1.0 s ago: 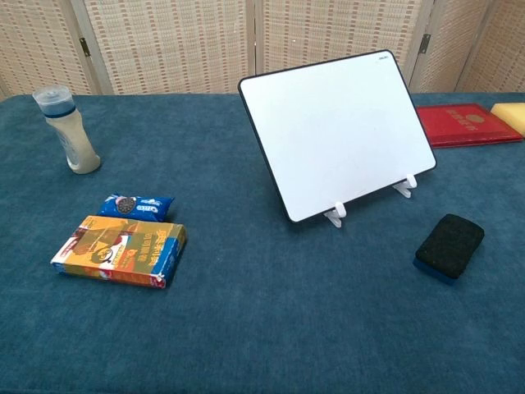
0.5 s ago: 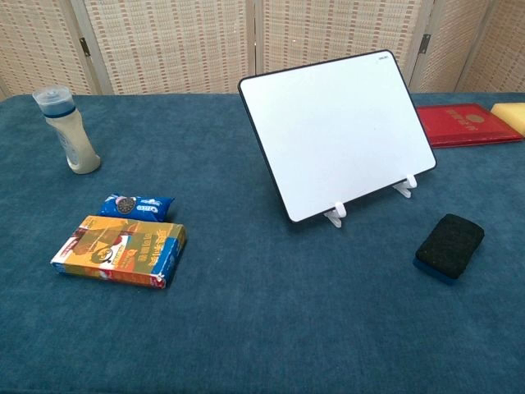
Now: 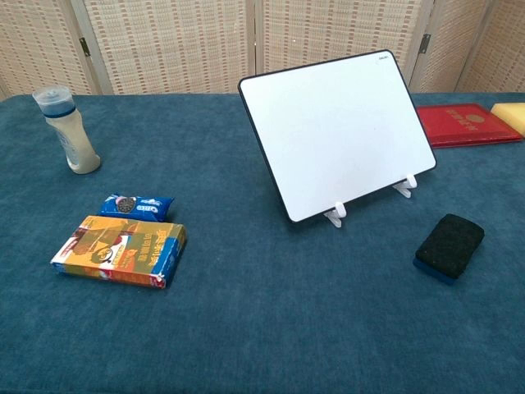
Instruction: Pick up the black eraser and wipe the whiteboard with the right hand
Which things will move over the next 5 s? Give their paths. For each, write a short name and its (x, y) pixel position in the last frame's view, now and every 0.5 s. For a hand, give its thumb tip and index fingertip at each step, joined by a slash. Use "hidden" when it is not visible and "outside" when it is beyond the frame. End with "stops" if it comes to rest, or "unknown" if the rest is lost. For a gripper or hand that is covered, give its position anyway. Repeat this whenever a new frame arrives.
black eraser with blue base: (450, 248) (450, 248) (450, 248) (451, 249) (456, 241) (454, 181) (377, 141) (354, 138) (345, 140) stops
silver and black robot hand: outside (522, 261)/(474, 207) (507, 262)/(440, 211) (487, 267)/(438, 229) (478, 253)/(447, 223) (474, 195)/(450, 160) (395, 154)/(378, 121) (367, 151)/(353, 121) (356, 157)/(341, 125) outside outside

